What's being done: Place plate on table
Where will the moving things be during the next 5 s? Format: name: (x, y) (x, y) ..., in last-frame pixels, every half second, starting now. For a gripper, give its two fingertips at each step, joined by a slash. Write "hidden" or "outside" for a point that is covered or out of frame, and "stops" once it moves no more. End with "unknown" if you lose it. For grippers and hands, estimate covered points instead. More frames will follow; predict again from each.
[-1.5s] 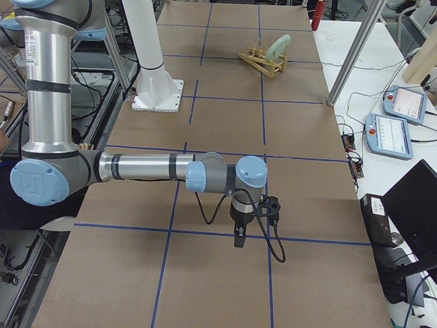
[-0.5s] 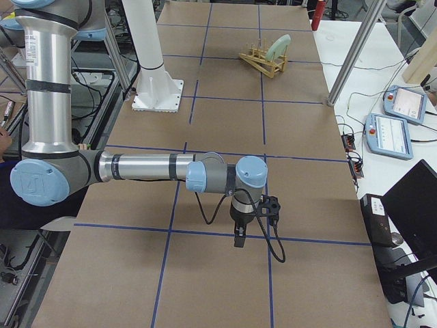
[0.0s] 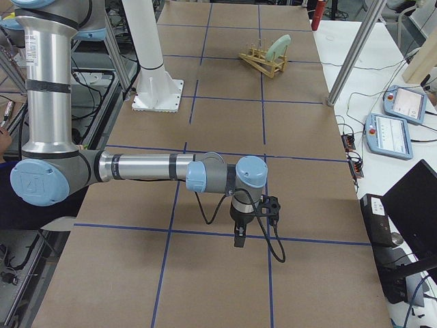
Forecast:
pale green plate: (278, 48) (278, 48) (278, 48) (278, 48) (278, 48) (278, 48) (277, 46) (277, 44) (276, 40) (274, 28) (272, 15)
right gripper: outside outside (277, 23)/(284, 16) (278, 33)/(285, 25) (280, 37)/(285, 31) (281, 38)/(284, 36) (280, 35)/(283, 34) (279, 32)/(281, 31) (278, 29)/(280, 28) outside outside

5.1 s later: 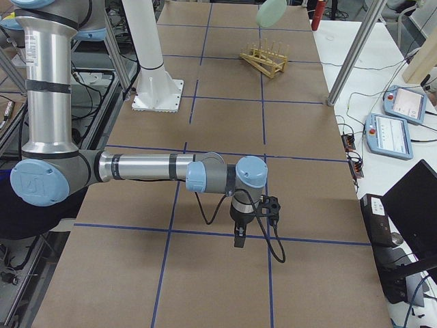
pale green plate: (271, 12) (259, 27) (248, 42) (239, 56) (236, 69) (234, 75) (233, 78) stops
right gripper: outside outside outside (236, 57)/(237, 55) (228, 75)/(229, 72) (225, 80)/(228, 74) (225, 79)/(230, 69) (237, 64)/(242, 53) (252, 48)/(255, 38) outside outside

